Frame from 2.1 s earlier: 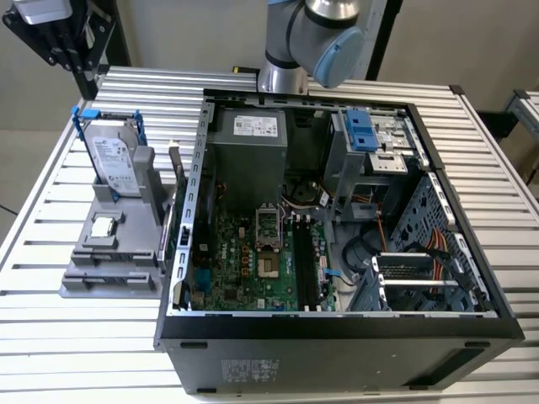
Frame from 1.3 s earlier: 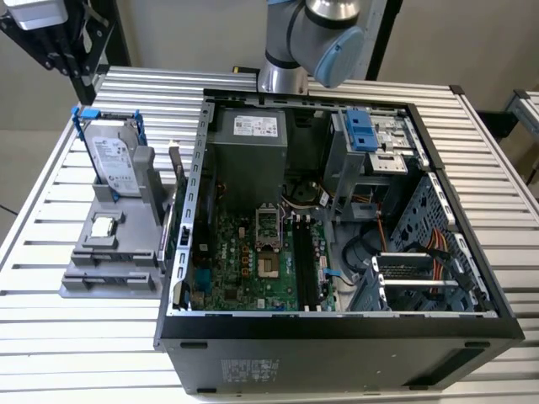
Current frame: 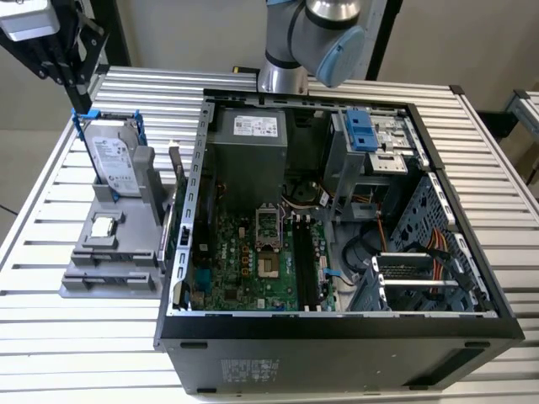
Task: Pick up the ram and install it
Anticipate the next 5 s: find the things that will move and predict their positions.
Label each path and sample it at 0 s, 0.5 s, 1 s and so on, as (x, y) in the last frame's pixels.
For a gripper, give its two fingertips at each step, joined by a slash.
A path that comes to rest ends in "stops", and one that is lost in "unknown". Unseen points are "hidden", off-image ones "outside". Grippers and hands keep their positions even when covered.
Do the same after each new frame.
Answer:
black two-finger gripper: (80, 112)/(86, 112) (78, 116)/(84, 116) (76, 119)/(82, 119) (74, 123)/(80, 123) (72, 127)/(78, 127) (70, 131)/(76, 131) (68, 134)/(74, 134) (67, 137)/(72, 137) (65, 141)/(71, 141) (63, 144)/(69, 144) (62, 148)/(68, 148)

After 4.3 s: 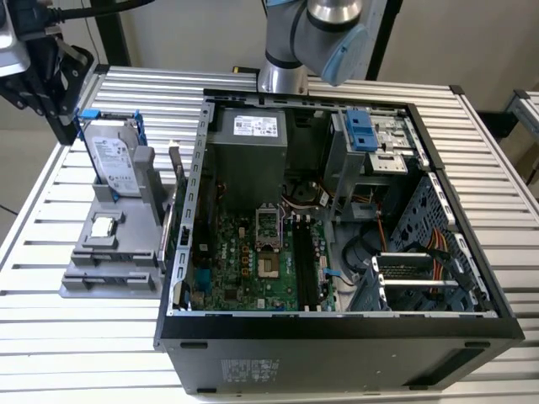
black two-finger gripper: (64, 143)/(70, 143) (62, 147)/(68, 147) (61, 150)/(67, 150) (59, 153)/(65, 153) (57, 157)/(63, 157) (56, 161)/(62, 161) (54, 164)/(60, 164) stops

